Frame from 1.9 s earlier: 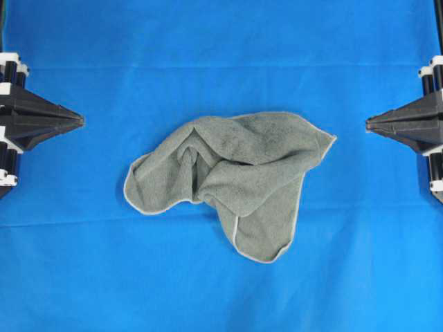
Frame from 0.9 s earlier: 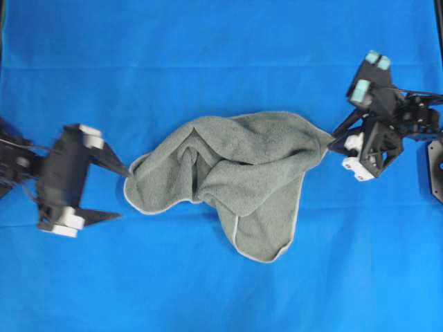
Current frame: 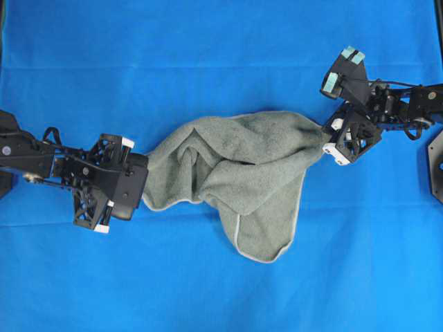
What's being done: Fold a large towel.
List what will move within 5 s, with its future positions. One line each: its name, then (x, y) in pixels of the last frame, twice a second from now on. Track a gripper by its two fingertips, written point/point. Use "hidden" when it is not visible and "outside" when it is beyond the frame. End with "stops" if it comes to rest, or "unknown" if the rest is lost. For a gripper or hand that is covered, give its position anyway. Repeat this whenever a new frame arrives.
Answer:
grey-green towel: (236, 176) (237, 174) (227, 120) (217, 66) (208, 12) (220, 150) (217, 219) (241, 144) (236, 138) (237, 168) (241, 185)
robot's left gripper: (143, 192)/(142, 197) (133, 170)/(131, 176) (101, 74)/(100, 82) outside outside outside (49, 123)/(46, 133) (98, 67)/(98, 74) (87, 48)/(87, 55) (88, 167)/(85, 172) (112, 217)/(108, 221)
robot's right gripper: (321, 135)/(327, 126) (327, 119)/(334, 109) (373, 33)/(381, 18) outside outside outside (410, 76)/(411, 51) outside outside (358, 94)/(366, 82) (362, 177)/(368, 166)

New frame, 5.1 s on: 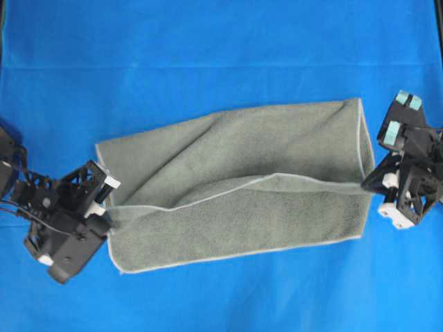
grey-green towel: (242, 185) (242, 185) (242, 185) (242, 185) (242, 185) (243, 169) (244, 140) (245, 110) (254, 116) (269, 123) (297, 139)
robot's left gripper: (115, 226)/(111, 231) (122, 238)/(115, 250) (121, 229)/(98, 265) (130, 156)/(118, 195) (137, 132)/(133, 166) (131, 141)/(128, 165) (124, 144)/(124, 151) (118, 113)/(117, 121) (126, 166)/(124, 174) (172, 231)/(169, 240) (328, 293)/(325, 302)
robot's right gripper: (362, 190)/(366, 179) (355, 217)/(365, 189) (346, 211)/(358, 173) (345, 108)/(372, 77) (339, 103)/(365, 75) (324, 122)/(341, 97) (328, 106)/(336, 93) (365, 78)/(372, 63) (360, 27)/(373, 15) outside outside

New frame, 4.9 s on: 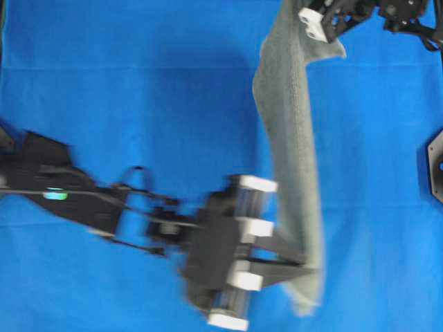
grey-green towel: (294, 137) (312, 146) (331, 156) (325, 160) (286, 158) (252, 156) (246, 153) (246, 153) (246, 153) (246, 152) (246, 159)
robot's left gripper: (300, 284)/(297, 294) (400, 309)/(397, 318) (404, 312)/(401, 320) (260, 279)/(259, 286) (202, 262)/(201, 269) (202, 224)/(200, 272) (179, 182)/(176, 231) (189, 62)/(201, 104) (193, 20)/(213, 51) (202, 28)/(208, 35) outside
robot's right gripper: outside outside outside (260, 6)/outside (227, 11)/outside (225, 13)/outside (284, 32)/outside (311, 49)/(336, 12) (300, 53)/(322, 23) (304, 43)/(312, 33) (302, 12)/(310, 1)

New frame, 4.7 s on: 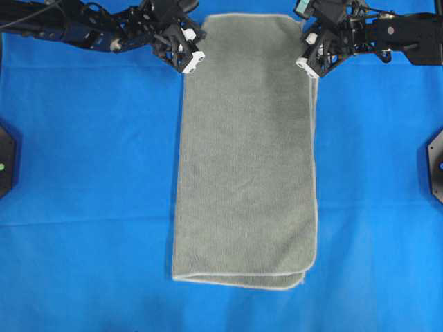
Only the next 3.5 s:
grey-green towel: (246, 152) (246, 164) (245, 177) (244, 185) (244, 190) (244, 193) stops
robot's left gripper: (204, 28)/(207, 33) outside (187, 128)/(187, 135) (181, 218)/(179, 225) (181, 227)/(177, 243) (179, 216)/(168, 252) (139, 195)/(122, 239) (68, 145)/(56, 190)
robot's right gripper: (302, 42)/(309, 32) (306, 6)/outside (310, 116)/(316, 102) (311, 211)/(314, 197) (305, 226)/(307, 211) (295, 255)/(299, 211) (327, 210)/(331, 156) (385, 167)/(389, 115)

